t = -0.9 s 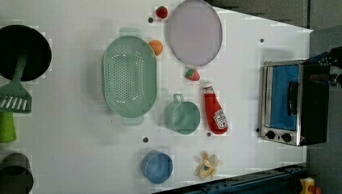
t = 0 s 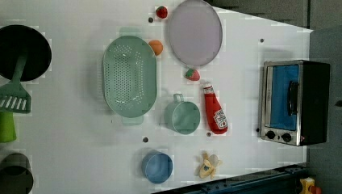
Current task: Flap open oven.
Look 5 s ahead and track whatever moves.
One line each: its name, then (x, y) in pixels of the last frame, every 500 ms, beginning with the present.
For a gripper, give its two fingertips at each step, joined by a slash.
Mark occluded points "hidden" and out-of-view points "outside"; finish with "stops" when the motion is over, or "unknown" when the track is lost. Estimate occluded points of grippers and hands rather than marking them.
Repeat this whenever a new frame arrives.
blue oven door with black handle: (285, 98) (285, 98) (285, 98) (285, 98) (285, 98) (285, 98) (284, 98) (283, 98) (282, 98) (269, 97) (259, 97)
robot gripper: (336, 104)/(340, 105) (325, 108)/(329, 111) (320, 108)/(324, 112) (326, 102)/(329, 105) (311, 99)/(315, 100) (299, 99)/(302, 100) (294, 98)/(298, 98) (289, 97)/(293, 97) (284, 96)/(288, 96) (259, 95)/(264, 96) (242, 97)/(247, 98)

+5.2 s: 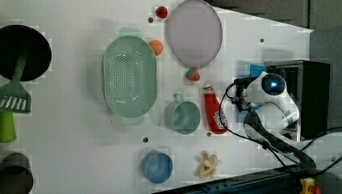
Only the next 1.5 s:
robot gripper: (237, 98)/(242, 99) (236, 96)/(241, 97) (242, 87)/(247, 89) (251, 80)/(255, 83)

